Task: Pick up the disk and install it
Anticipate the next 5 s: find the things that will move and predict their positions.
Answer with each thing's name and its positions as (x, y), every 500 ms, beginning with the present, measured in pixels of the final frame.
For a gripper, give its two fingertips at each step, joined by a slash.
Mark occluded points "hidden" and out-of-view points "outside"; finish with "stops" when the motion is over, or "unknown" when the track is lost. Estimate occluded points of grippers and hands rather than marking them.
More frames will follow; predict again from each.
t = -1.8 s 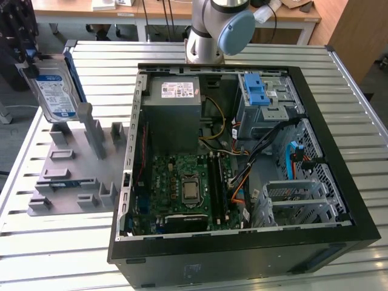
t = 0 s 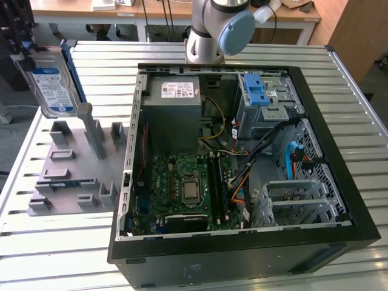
hard disk in blue caddy: (51, 82) (50, 81) (50, 81) (50, 81) (50, 81) (50, 79) (49, 77) (48, 74) (48, 71) (47, 69) (45, 66)
black robot gripper: (28, 70)/(32, 64) (28, 68)/(31, 62) (27, 67)/(30, 61) (27, 67)/(30, 61) (27, 67)/(30, 61) (27, 66)/(30, 60) (26, 63)/(29, 57) (25, 61)/(28, 55) (23, 58)/(26, 52) (22, 55)/(25, 48) (20, 52)/(23, 45)

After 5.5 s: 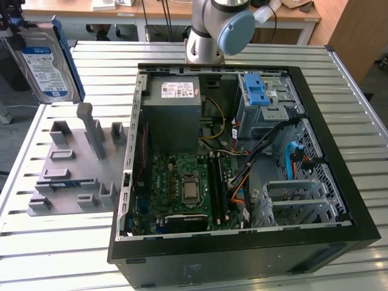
hard disk in blue caddy: (44, 64) (43, 61) (41, 58) (40, 56) (39, 52) (37, 49) (36, 45) (35, 42) (34, 39) (32, 35) (30, 32)
black robot gripper: (19, 49)/(22, 42) (17, 45)/(20, 39) (16, 42)/(19, 36) (14, 39)/(17, 33) (12, 35)/(15, 29) (10, 31)/(13, 25) (8, 27)/(12, 21) (6, 24)/(10, 18) (4, 20)/(8, 14) (2, 16)/(6, 10) outside

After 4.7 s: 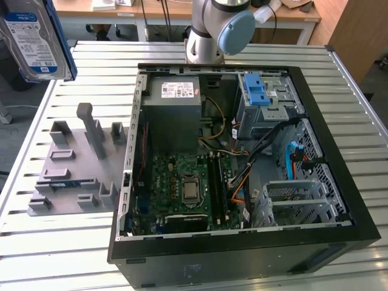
hard disk in blue caddy: (31, 34) (30, 31) (28, 27) (27, 24) (25, 21) (26, 20) (27, 20) (27, 20) (27, 20) (26, 22) (25, 23)

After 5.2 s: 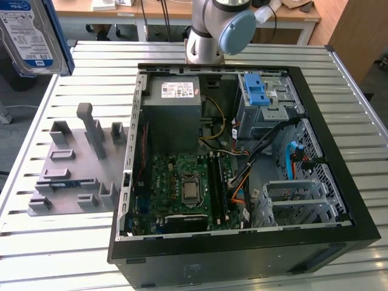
hard disk in blue caddy: (25, 24) (27, 25) (28, 25) (28, 23) (27, 21) (27, 20) (25, 22) (25, 23) (27, 24) (30, 25) (33, 25)

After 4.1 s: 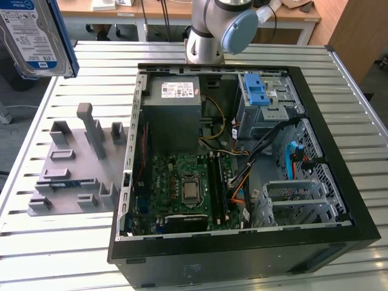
hard disk in blue caddy: (27, 24) (30, 25) (33, 25) (36, 26) (39, 26) (41, 27) (43, 27) (45, 27) stops
black robot gripper: outside outside outside outside (8, 4)/(11, 0) (10, 4)/(14, 0) (13, 5)/(16, 0) (15, 5)/(19, 0) stops

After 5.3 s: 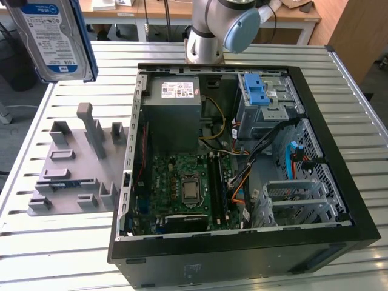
hard disk in blue caddy: (48, 28) (49, 28) (49, 28) (50, 28) (51, 28) (52, 28) (53, 28) (54, 28) stops
black robot gripper: (18, 6)/(22, 0) (19, 6)/(23, 0) (20, 6)/(24, 0) (21, 6)/(25, 0) (22, 6)/(26, 0) (23, 6)/(27, 0) (24, 7)/(28, 1) (25, 7)/(29, 1) (26, 7)/(30, 1) stops

